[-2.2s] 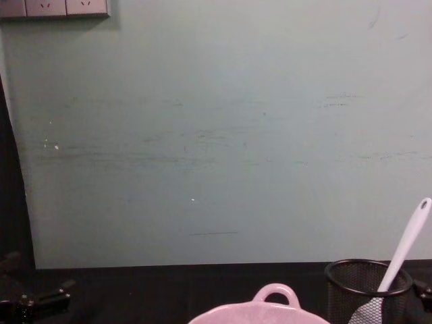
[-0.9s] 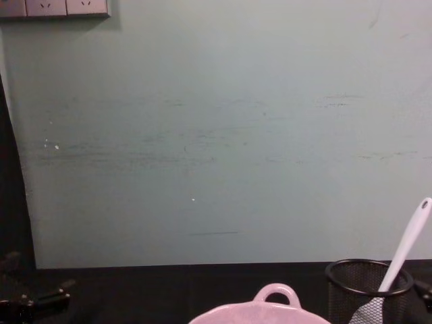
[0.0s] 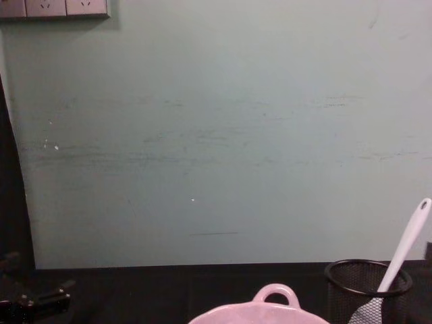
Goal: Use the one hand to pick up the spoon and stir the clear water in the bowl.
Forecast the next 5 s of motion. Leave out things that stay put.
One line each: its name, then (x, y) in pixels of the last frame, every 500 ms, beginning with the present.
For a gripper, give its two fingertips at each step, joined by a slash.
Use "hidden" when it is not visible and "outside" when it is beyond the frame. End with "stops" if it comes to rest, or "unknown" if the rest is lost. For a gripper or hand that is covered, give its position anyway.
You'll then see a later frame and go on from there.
white spatula spoon: (391, 270) (391, 270) (391, 270) (390, 269) (386, 240) (378, 196) (357, 180) (328, 181) (300, 182) (244, 220) (233, 267)
robot's right gripper: (428, 250)/outside (398, 209)/(431, 237) (398, 203)/(419, 227) (409, 209)/(416, 217) (403, 176)/(408, 178) (373, 113)/(378, 113) (366, 103)/(371, 102) (367, 103)/(372, 103) (307, 103)/(313, 102) (229, 147)/(234, 146) (212, 201)/(218, 199)

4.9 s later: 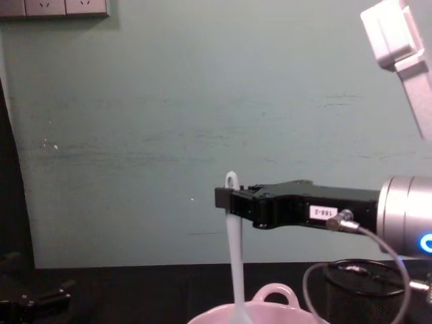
white spatula spoon: (237, 266) (217, 273) (259, 266) (255, 273) (250, 276) (265, 269) (279, 262) (251, 271) (216, 273) (240, 265) (262, 261)
robot's right gripper: (220, 196)/(226, 194) (201, 207)/(207, 205) (255, 194)/(261, 193) (240, 207)/(245, 205) (198, 208)/(204, 206) (213, 200)/(218, 199) (263, 192)/(268, 191) (232, 203)/(237, 201) (183, 202)/(189, 200) (234, 194)/(239, 193) (261, 197)/(267, 195)

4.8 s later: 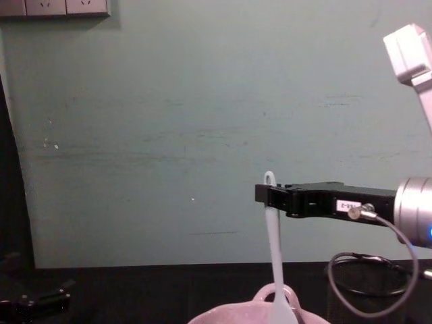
white spatula spoon: (276, 257) (241, 267) (206, 277) (237, 267) (271, 255) (256, 260) (241, 264) (237, 267) (277, 264) (236, 283) (203, 286)
robot's right gripper: (260, 191)/(265, 190) (235, 208)/(241, 206) (178, 208)/(185, 206) (220, 198)/(226, 197) (264, 189)/(270, 188) (225, 212)/(231, 210) (174, 211)/(181, 208) (231, 197)/(236, 196) (269, 190)/(274, 189) (209, 221)/(215, 218) (164, 217)/(171, 214)

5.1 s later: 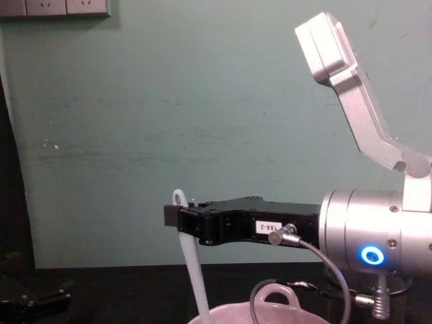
white spatula spoon: (198, 285) (254, 269) (275, 265) (228, 284) (206, 280) (251, 261) (264, 262) (242, 270) (237, 267) (256, 261) (255, 269)
robot's right gripper: (170, 214)/(176, 212) (237, 199)/(242, 197) (257, 198)/(263, 196) (188, 219)/(194, 216) (171, 211)/(178, 209) (231, 193)/(237, 191) (249, 195)/(254, 193) (182, 210)/(188, 207) (173, 207)/(179, 205) (234, 194)/(239, 192) (236, 201)/(242, 199)

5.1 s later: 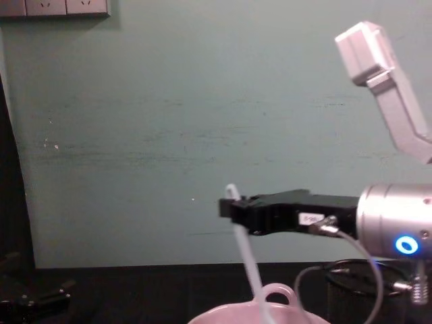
white spatula spoon: (252, 271) (202, 271) (254, 255) (306, 239) (358, 223) (362, 255) (384, 267) (391, 269) (393, 271) stops
robot's right gripper: (220, 207)/(226, 205) (173, 197)/(180, 195) (236, 91)/(242, 90) (325, 82)/(331, 80) (342, 149)/(347, 149) (359, 190)/(364, 191) (380, 202)/(395, 207) outside outside outside (427, 278)/outside

